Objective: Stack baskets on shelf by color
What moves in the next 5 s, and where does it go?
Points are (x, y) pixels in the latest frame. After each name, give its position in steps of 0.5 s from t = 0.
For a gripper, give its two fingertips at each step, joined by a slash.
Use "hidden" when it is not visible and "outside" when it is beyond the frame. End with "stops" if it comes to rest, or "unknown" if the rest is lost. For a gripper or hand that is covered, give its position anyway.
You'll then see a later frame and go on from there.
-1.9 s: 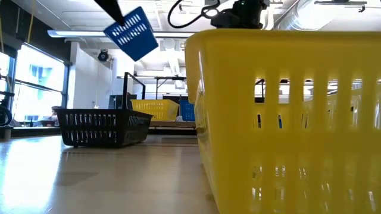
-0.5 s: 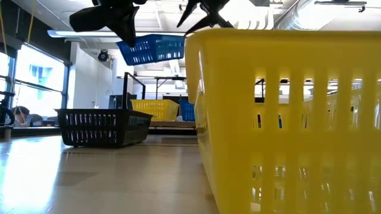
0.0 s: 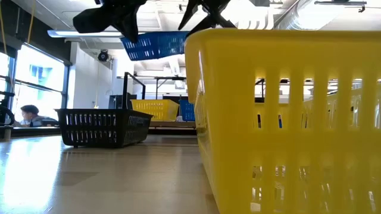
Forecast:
blue plastic basket: (156, 46) (159, 39) (160, 36) (168, 48) (201, 67) hidden (206, 81) (205, 86) (203, 92) (201, 102) (201, 107)
robot's left gripper: (136, 41)/(136, 41) (139, 34)/(139, 34) (139, 34)/(136, 38) (141, 32)/(134, 42) (142, 37)/(140, 45) (142, 56)/(144, 61) (139, 63)/(142, 67) (140, 63)/(142, 67) (140, 63)/(142, 67) (140, 63)/(142, 67) (134, 57)/(135, 59)
robot's right gripper: (179, 38)/(185, 44) (182, 40)/(187, 46) (185, 45)/(185, 45) (193, 55)/(193, 55) (213, 71)/(213, 71) (218, 76)/(218, 76) (217, 85)/(217, 85) (214, 87)/(214, 87) (214, 87)/(215, 88) (213, 87)/(216, 88) (221, 81)/(224, 83)

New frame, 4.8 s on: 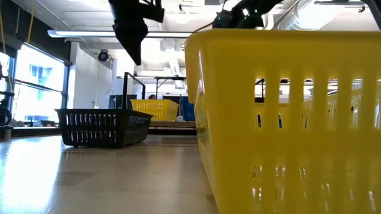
robot's left gripper: (138, 61)/(139, 65) (125, 56)/(124, 57) (120, 51)/(118, 49) (117, 51)/(117, 47) (116, 51)/(118, 47) (116, 51)/(117, 47) (118, 51)/(119, 46) (118, 51)/(119, 46) (140, 38)/(139, 32) (162, 19)/(160, 13) (171, 13)/(168, 12)
robot's right gripper: (214, 83)/(217, 85) (228, 78)/(231, 79) (276, 74)/(277, 76) (339, 89)/(339, 90) (357, 101)/(363, 101) (377, 114)/outside outside outside (342, 111)/(342, 111) (273, 60)/(274, 60) (235, 58)/(235, 58)

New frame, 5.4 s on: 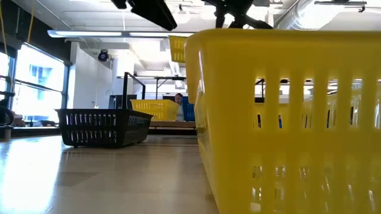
yellow plastic basket: (195, 51) (185, 43) (176, 49) (166, 56) (158, 70) (158, 88) (158, 97) (157, 105) (157, 108) stops
robot's left gripper: (175, 27)/(172, 29) (175, 34)/(172, 37) (169, 41)/(169, 41) (152, 53)/(152, 53) (147, 64)/(147, 64) (149, 85)/(149, 85) (151, 93)/(151, 93) (150, 91)/(149, 93) (155, 72)/(152, 72) (153, 49)/(151, 50) (152, 47)/(150, 47)
robot's right gripper: (213, 55)/(213, 55) (203, 49)/(203, 49) (197, 46)/(198, 46) (197, 39)/(205, 45) (202, 30)/(210, 36) (212, 29)/(219, 35) (215, 31)/(221, 36) (214, 31)/(221, 37) (239, 35)/(246, 39) (276, 56)/(284, 56) (292, 80)/(301, 79)

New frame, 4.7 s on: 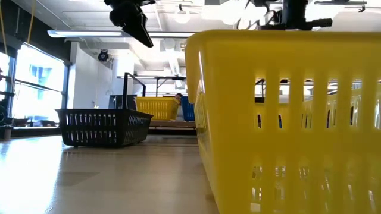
blue plastic basket: (281, 120) (281, 120) (281, 120) (281, 120) (280, 110) (277, 83) (274, 57) (256, 52) (228, 61) (205, 73) (201, 92)
robot's right gripper: (282, 63)/(291, 62) (298, 89)/(307, 88) (308, 109)/(318, 108) (316, 124)/(326, 123) (323, 131)/(324, 131) (322, 106)/(323, 106) (305, 60)/(305, 60) (260, 46)/(260, 46) (224, 62)/(224, 62) (215, 82)/(215, 82) (213, 94)/(213, 94)

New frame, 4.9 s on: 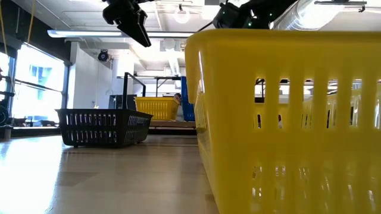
blue plastic basket: (202, 91) (199, 98) (197, 106) stops
black plastic basket: (104, 127) (104, 127) (104, 127) (104, 127) (104, 127) (107, 125) (115, 120) (123, 114) (144, 89) (158, 53) (165, 70)
robot's left gripper: (149, 46)/(147, 47) (149, 46)/(147, 47) (146, 48)/(143, 48) (120, 60)/(122, 54) (98, 72)/(107, 68) (83, 98)/(95, 95) (78, 123)/(92, 121) (96, 124)/(97, 124) (131, 99)/(131, 99) (144, 69)/(144, 69) (143, 80)/(143, 80)
robot's right gripper: (213, 92)/(213, 92) (212, 94)/(214, 95) (210, 86)/(214, 88) (203, 62)/(207, 66) (199, 52)/(203, 57) (199, 47)/(202, 52) (200, 48)/(203, 53) (202, 46)/(205, 51) (206, 23)/(205, 30) outside/(188, 3) (182, 19)/(180, 32)

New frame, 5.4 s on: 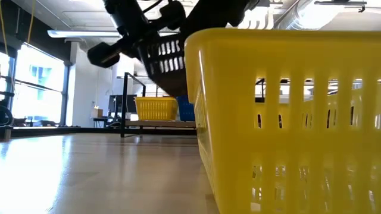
black plastic basket: (177, 65) (181, 68) (184, 82) (198, 87) hidden hidden hidden hidden hidden hidden hidden
robot's left gripper: (160, 79)/(160, 79) (160, 69)/(160, 69) (158, 71)/(164, 67) (158, 64)/(165, 59) (155, 47)/(160, 41) (157, 46)/(162, 40) (164, 42)/(169, 36) (164, 42)/(169, 36) (164, 42)/(169, 36) (165, 40)/(170, 33) (165, 38)/(170, 31)
robot's right gripper: (181, 46)/(180, 57) (184, 68)/(185, 72) (188, 74)/(188, 74) (201, 82)/(201, 82) (220, 65)/(220, 65) (238, 60)/(238, 60) (245, 83)/(245, 83) (246, 97)/(246, 97) (247, 101)/(246, 100) (245, 95)/(244, 94) (243, 84)/(243, 83)

